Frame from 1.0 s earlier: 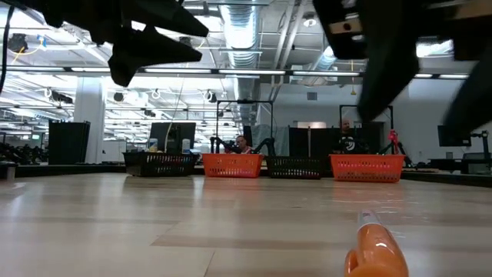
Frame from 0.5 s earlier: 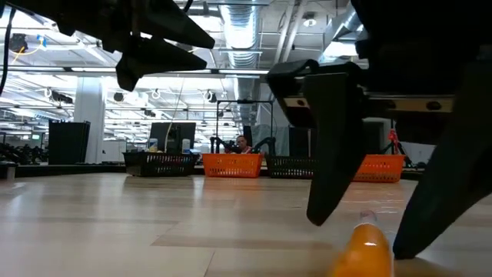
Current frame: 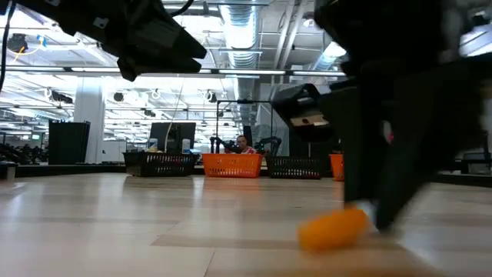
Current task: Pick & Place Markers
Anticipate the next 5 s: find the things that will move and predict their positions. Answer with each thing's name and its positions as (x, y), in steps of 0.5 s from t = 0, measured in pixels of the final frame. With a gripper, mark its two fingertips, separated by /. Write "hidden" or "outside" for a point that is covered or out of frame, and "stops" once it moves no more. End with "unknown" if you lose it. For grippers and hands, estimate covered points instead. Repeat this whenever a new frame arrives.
orange-capped marker: (354, 223) (265, 86) (228, 100) (238, 145) hidden hidden hidden hidden hidden hidden hidden
robot's left gripper: (201, 66)/(205, 54) (171, 49)/(173, 40) (179, 65)/(178, 62) (176, 97)/(175, 96) (177, 102)/(176, 101) (164, 42)/(164, 37) (132, 45)/(129, 36) (134, 76)/(131, 66) (136, 85)/(135, 75) (137, 90)/(136, 81) (137, 90)/(136, 81)
robot's right gripper: (360, 226)/(354, 224) (259, 68)/(259, 68) (229, 100)/(229, 101) (237, 143)/(238, 144) (235, 149)/(238, 149) (244, 66)/(248, 73) outside (379, 2)/(369, 19) (389, 54)/(379, 69) stops

